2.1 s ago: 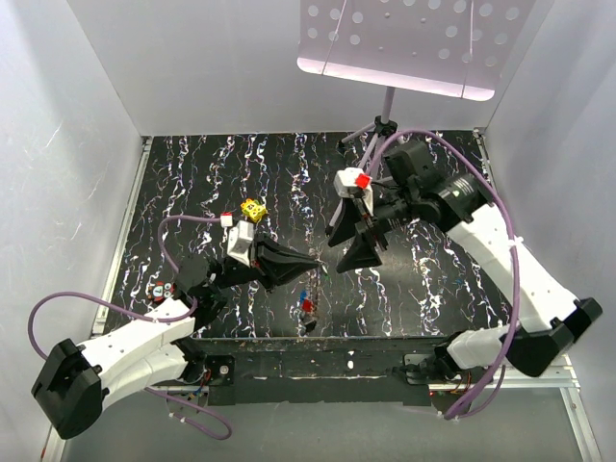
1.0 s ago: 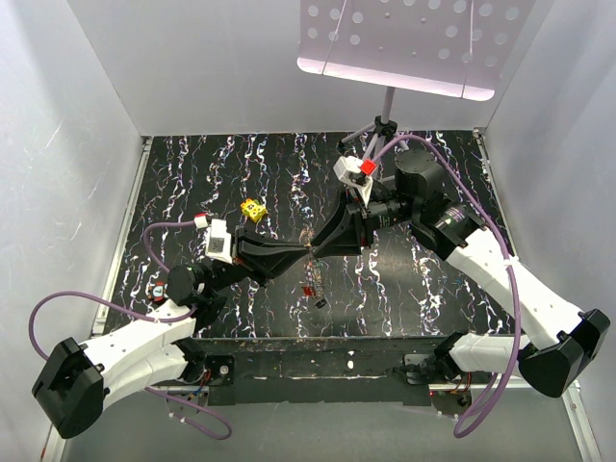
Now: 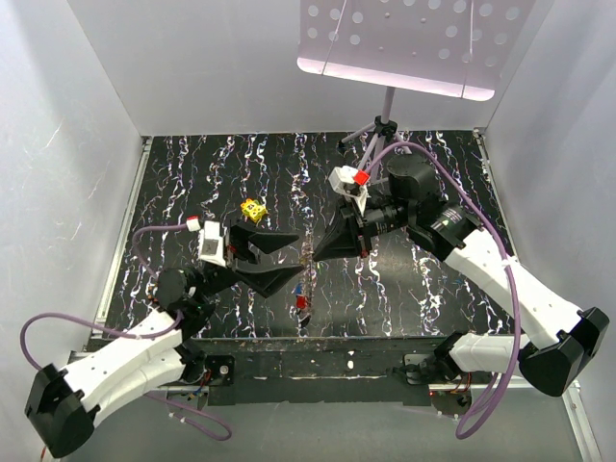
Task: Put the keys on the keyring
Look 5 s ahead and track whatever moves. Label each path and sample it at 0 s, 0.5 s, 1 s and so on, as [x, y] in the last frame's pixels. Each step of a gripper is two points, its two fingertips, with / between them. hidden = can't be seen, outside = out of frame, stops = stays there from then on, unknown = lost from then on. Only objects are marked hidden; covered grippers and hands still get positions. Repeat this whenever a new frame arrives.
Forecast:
large metal keyring with colored keys: [307, 276] [327, 279] [335, 281] [337, 281] [335, 283] [331, 283] [331, 282] [329, 284] [326, 284] stops
robot's left gripper: [298, 235]/[303, 263] [309, 241]/[317, 269] [322, 245]/[324, 261] [330, 247]/[331, 260] [334, 254]/[335, 264] [335, 259]/[335, 264] [334, 261]/[334, 263] [329, 262]/[330, 265] [323, 262]/[324, 264] stops
robot's right gripper: [312, 256]/[312, 256] [328, 262]/[328, 262] [336, 265]/[336, 265] [335, 265]/[335, 265] [335, 265]/[335, 265] [334, 264]/[334, 264] [335, 264]/[335, 264] [334, 259]/[333, 252] [336, 268]/[332, 257] [329, 262]/[327, 256] [328, 258]/[328, 258]

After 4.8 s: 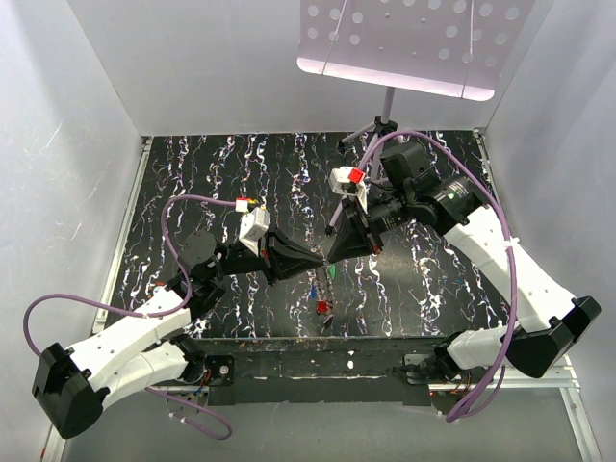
large metal keyring with colored keys: [323, 284] [325, 281] [321, 272] [318, 267] [320, 268] [319, 269] [313, 275] [327, 285] stops
robot's left gripper: [323, 258]/[323, 261] [319, 255]/[319, 258] [316, 241]/[316, 243] [314, 242]/[314, 245] [314, 243]/[315, 245] [314, 241]/[314, 244] [311, 234]/[316, 264] [321, 247]/[323, 272] [330, 253]/[330, 269] [332, 256]/[333, 269] [331, 262]/[331, 266]
robot's right gripper: [327, 258]/[327, 258] [329, 259]/[329, 259] [324, 258]/[324, 258] [335, 255]/[332, 247] [324, 254]/[319, 242] [317, 247]/[317, 247] [321, 254]/[321, 254] [333, 267]/[333, 267] stops

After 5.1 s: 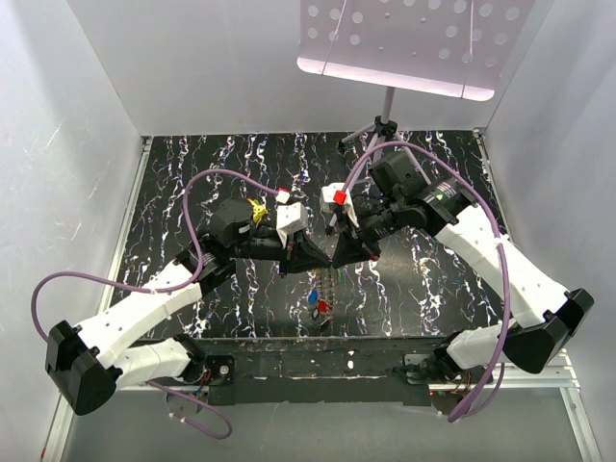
large metal keyring with colored keys: [326, 287] [319, 284] [314, 281] [317, 272] [319, 268] [318, 272] [313, 277] [303, 263] [303, 244] [346, 228] [403, 230]
robot's left gripper: [331, 263]/[331, 265] [320, 263]/[320, 266] [317, 249]/[317, 252] [316, 248]/[316, 251] [316, 247]/[316, 249] [313, 244]/[313, 247] [309, 245]/[310, 248] [299, 235]/[300, 237] [290, 222]/[291, 223] [350, 207]/[351, 207] [411, 200]/[413, 200]
robot's right gripper: [331, 264]/[331, 264] [339, 257]/[334, 242] [332, 255]/[326, 241] [327, 249]/[324, 244] [324, 248]/[323, 248] [321, 252]/[321, 252] [329, 250]/[326, 240] [355, 243]/[361, 224] [375, 245]/[386, 228] [401, 238]/[416, 224] [416, 237]/[435, 223]

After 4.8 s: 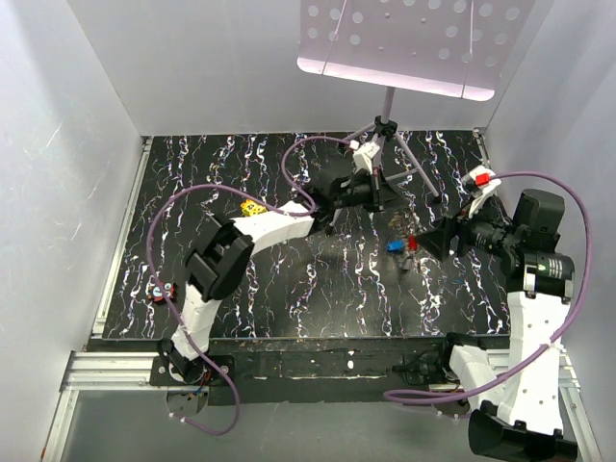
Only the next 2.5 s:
robot's left gripper: [406, 201]/[407, 201] [379, 244]/[389, 245] [309, 219]/[336, 240] [225, 219]/[256, 220] [215, 211]/[248, 218] [203, 228]/[238, 235]
robot's right gripper: [415, 236]/[433, 222] [412, 245]/[429, 233] [420, 250]/[442, 240] [434, 235]/[462, 234] [442, 224]/[469, 228] [449, 222]/[478, 228]

